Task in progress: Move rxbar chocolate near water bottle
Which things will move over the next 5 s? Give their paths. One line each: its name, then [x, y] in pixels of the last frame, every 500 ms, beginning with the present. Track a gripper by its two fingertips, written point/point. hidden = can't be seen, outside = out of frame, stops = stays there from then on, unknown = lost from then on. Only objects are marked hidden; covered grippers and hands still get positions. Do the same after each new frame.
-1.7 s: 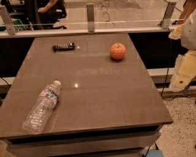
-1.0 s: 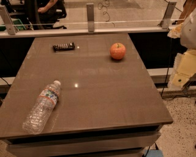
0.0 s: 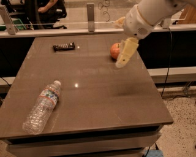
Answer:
robot gripper: [119, 66]/[115, 25] [109, 63]/[105, 23] [103, 60]/[100, 22] [89, 57]/[91, 24] [77, 56]/[81, 28] [69, 57]/[74, 33] [63, 58]/[69, 38] [63, 55]/[67, 41] [65, 53]/[67, 44] [67, 52]/[68, 45] [68, 49]/[69, 43]

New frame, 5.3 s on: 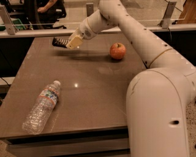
black rxbar chocolate bar: [63, 43] [64, 46] [70, 52] [76, 60] [82, 67] [83, 75] [80, 82] [76, 87] [73, 90] [72, 88] [73, 88]
clear plastic water bottle: [42, 109] [42, 109] [42, 109] [42, 109] [42, 109] [42, 109] [42, 109] [40, 109] [35, 108] [32, 107] [29, 107]
robot gripper: [68, 47]/[69, 41] [70, 50]/[71, 42] [77, 57]/[77, 47] [83, 64]/[83, 54] [88, 72]/[89, 61] [88, 80]/[89, 68] [85, 86]/[86, 75] [81, 92]/[82, 80] [78, 95]/[78, 83] [78, 93]/[78, 81] [78, 93]/[79, 77]

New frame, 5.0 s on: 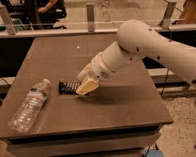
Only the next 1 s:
clear plastic water bottle: [29, 107] [32, 107] [34, 108]
robot gripper: [78, 93]/[79, 77] [82, 100]/[84, 66] [89, 97]/[91, 58]

